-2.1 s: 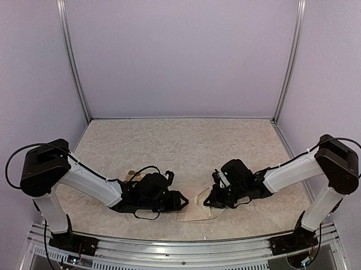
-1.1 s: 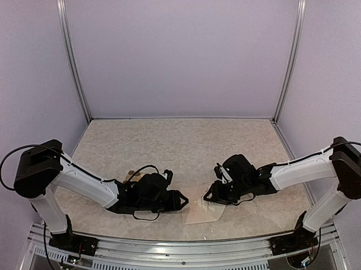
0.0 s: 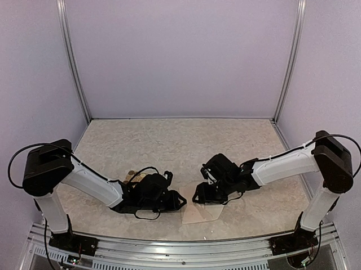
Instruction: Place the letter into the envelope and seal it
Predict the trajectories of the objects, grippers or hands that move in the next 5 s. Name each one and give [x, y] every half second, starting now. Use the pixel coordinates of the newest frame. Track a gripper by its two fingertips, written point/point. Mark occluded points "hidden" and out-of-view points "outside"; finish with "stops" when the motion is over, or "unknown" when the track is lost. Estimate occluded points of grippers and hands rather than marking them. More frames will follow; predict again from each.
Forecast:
sheet of round stickers: [136, 183] [136, 183] [136, 183] [136, 183] [136, 183] [136, 183] [136, 183] hidden [136, 183] [137, 183] [146, 186]
round brown seal sticker: [137, 174] [137, 174] [137, 174] [137, 174] [137, 174] [137, 174] [137, 174] hidden [137, 174] [137, 174] [145, 176]
robot's left gripper: [180, 203]/[186, 202] [181, 203]/[186, 202] [178, 197]/[184, 196] [187, 201]/[193, 201] [189, 204]/[194, 204] [189, 205]/[194, 204] [189, 204]/[194, 204] [171, 186]/[183, 184] [126, 172]/[140, 168] [124, 181]/[136, 178] [133, 189]/[143, 187]
robot's right gripper: [193, 200]/[205, 201] [189, 201]/[200, 201] [203, 189]/[219, 190] [220, 197]/[233, 200] [216, 197]/[226, 201] [203, 198]/[212, 201] [194, 204]/[204, 205] [196, 185]/[206, 186] [186, 177]/[198, 178] [176, 182]/[187, 183] [174, 184]/[185, 185]

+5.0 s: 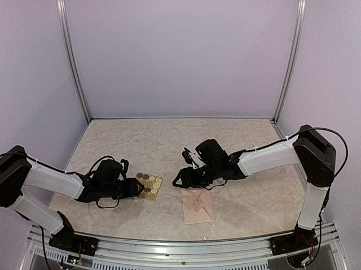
sheet of round stickers: [147, 186] [155, 193] [157, 195] [158, 188] [161, 167] [167, 176] [170, 182] [176, 193] [177, 193] [179, 188] [187, 169]
round brown seal sticker: [146, 177] [154, 183] [156, 184] [156, 176] [157, 154] [165, 161] [169, 166] [177, 176] [178, 176] [180, 172] [188, 155]
robot's left gripper: [134, 190]/[144, 187] [142, 197]/[152, 194] [144, 198]/[154, 196] [140, 196]/[151, 193] [138, 161]/[148, 158] [161, 165]/[165, 168] [164, 171]/[164, 171] [171, 181]/[171, 181] [172, 181]/[173, 181] [166, 167]/[173, 173] [163, 143]/[177, 152]
robot's right gripper: [173, 184]/[184, 185] [168, 186]/[178, 187] [165, 186]/[170, 187] [169, 182]/[169, 182] [176, 157]/[176, 157] [187, 163]/[187, 163] [190, 166]/[189, 162] [187, 174]/[185, 171] [186, 174]/[185, 174] [186, 168]/[186, 168] [194, 154]/[194, 154]

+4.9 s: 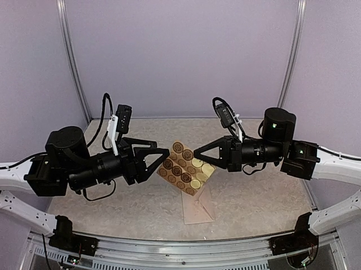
sheet of round stickers: [186, 169] [191, 172] [198, 174] [200, 177] [202, 174] [202, 174] [196, 176] [198, 181] [199, 179] [194, 178] [198, 179]
round brown seal sticker: [188, 155] [187, 158] [189, 159] [191, 162] hidden hidden [188, 165] hidden hidden [190, 164] hidden
robot's left gripper: [157, 145]/[169, 152] [180, 152]/[195, 167] [186, 159]/[197, 173] [190, 164]/[195, 172] [194, 168]/[196, 172] [195, 170]/[196, 171] [183, 154]/[188, 160] [191, 161]/[196, 167] [192, 160]/[195, 164] [189, 157]/[192, 161] [191, 160]/[195, 165]
robot's right gripper: [195, 154]/[195, 154] [193, 158]/[193, 158] [194, 160]/[194, 160] [194, 163]/[194, 163] stops

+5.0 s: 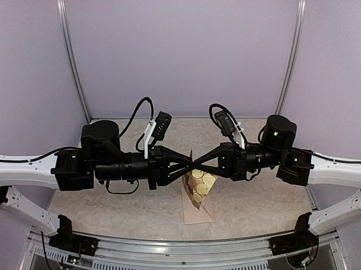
sheet of round stickers: [198, 179] [198, 178] [197, 178] [200, 179] [199, 178] [193, 177] [189, 177] [190, 176] [192, 175] [191, 178] [194, 180]
round brown seal sticker: hidden hidden [192, 163] [194, 163] [192, 163] [184, 162] [180, 162] [181, 164] [182, 164] [182, 164] [184, 167]
robot's left gripper: [191, 161]/[195, 165] [192, 160]/[194, 164] [192, 161]/[194, 163] [193, 162]/[193, 162] [190, 162]/[190, 162] [182, 161]/[182, 161] [174, 158]/[174, 158] [174, 161]/[178, 165] [177, 164]/[179, 166] [174, 158]/[177, 161] [174, 164]/[182, 169]

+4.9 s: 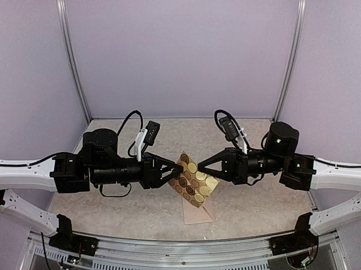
sheet of round stickers: [192, 180] [193, 182] [192, 183] [194, 179] [228, 177] [249, 189] [253, 193] stops
round brown seal sticker: [183, 167] [185, 167] [185, 167] [181, 166] [179, 166] [180, 166] [188, 175] [192, 181] [194, 184] stops
robot's left gripper: [175, 165]/[182, 169] [173, 163]/[184, 169] [175, 161]/[184, 168] [171, 161]/[178, 168] [173, 166]/[175, 168] [174, 166]/[177, 168] [180, 175]/[184, 176] [187, 183]/[190, 184] stops
robot's right gripper: [199, 167]/[199, 167] [200, 170]/[200, 170] [200, 174]/[200, 174] [200, 165]/[200, 164] [233, 164]/[233, 164] [244, 159]/[257, 162] [236, 153]/[240, 150] [212, 176]/[210, 171] [199, 182]/[199, 178] [196, 180]/[196, 178] [196, 183]/[195, 181]

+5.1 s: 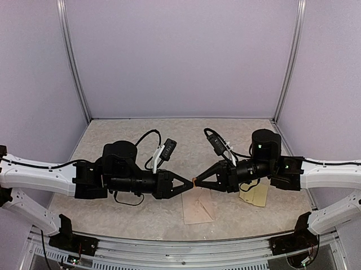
pink envelope: [198, 204] [198, 204] [198, 204] [198, 204] [198, 204] [198, 204] [195, 206] [179, 214] [174, 221] stops
round brown seal sticker: [195, 182] [195, 182] [195, 182] [198, 179] [215, 167] [227, 172] [227, 173] [222, 180] [209, 197] [205, 197] [205, 194]
robot's left gripper: [189, 184]/[193, 185] [189, 184]/[193, 185] [189, 184]/[193, 185] [187, 183]/[195, 186] [190, 184]/[199, 186] [208, 189]/[215, 191] [197, 193]/[204, 196] [176, 201]/[183, 203] [164, 213]/[171, 215] [159, 219]/[166, 220] [181, 225]/[187, 228]
robot's right gripper: [195, 183]/[195, 182] [195, 182]/[195, 180] [196, 180]/[196, 179] [197, 178]/[197, 178] [220, 163]/[221, 163] [228, 169]/[228, 169] [228, 170]/[228, 170] [222, 178]/[222, 178] [208, 195]/[208, 195] [205, 195]/[205, 195] [205, 191]/[205, 191]

